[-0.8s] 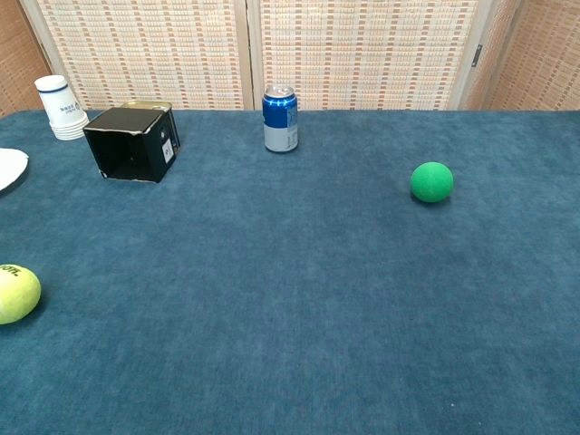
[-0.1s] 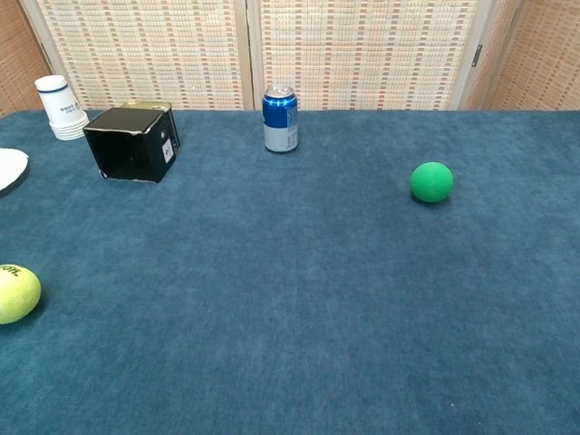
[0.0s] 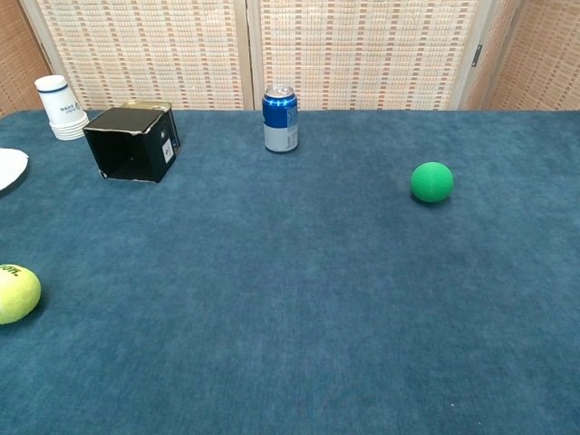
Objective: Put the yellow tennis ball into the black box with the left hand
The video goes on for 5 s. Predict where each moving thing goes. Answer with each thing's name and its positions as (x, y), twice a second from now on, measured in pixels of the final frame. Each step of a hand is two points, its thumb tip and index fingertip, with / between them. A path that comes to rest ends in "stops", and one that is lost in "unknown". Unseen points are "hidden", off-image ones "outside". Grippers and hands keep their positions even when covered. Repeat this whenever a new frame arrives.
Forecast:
yellow tennis ball: (8, 294) (8, 294) (8, 294) (8, 293) (14, 286) (42, 254) (75, 224) (101, 190) (110, 171) (128, 155) (131, 151)
left five-fingered robot hand: outside outside outside outside (30, 329)/(10, 341) (64, 288)/(41, 299) (95, 253)/(72, 263) (125, 212)/(106, 220) (134, 208)/(118, 208) (133, 198)/(135, 174) (136, 198)/(141, 168)

